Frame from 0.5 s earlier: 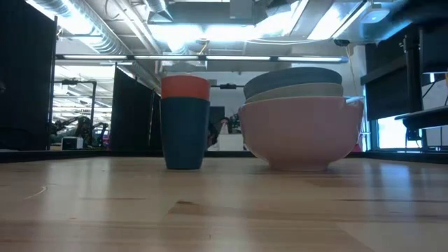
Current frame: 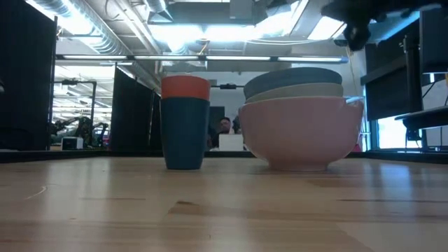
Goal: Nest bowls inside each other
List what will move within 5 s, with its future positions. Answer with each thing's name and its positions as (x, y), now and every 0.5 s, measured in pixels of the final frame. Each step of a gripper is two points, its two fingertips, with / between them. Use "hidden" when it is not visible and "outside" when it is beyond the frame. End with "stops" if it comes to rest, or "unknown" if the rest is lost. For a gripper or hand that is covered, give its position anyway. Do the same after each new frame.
robot's left gripper: outside outside (105, 9)/(105, 9) (91, 13)/(91, 13) (97, 20)/(97, 20) (110, 26)/(110, 26) (115, 46)/(115, 46) (115, 62)/(115, 62) stops
robot's right gripper: outside (356, 15)/(356, 15) (351, 35)/(351, 35) (349, 56)/(349, 56) (356, 57)/(356, 57) (353, 67)/(353, 67) stops

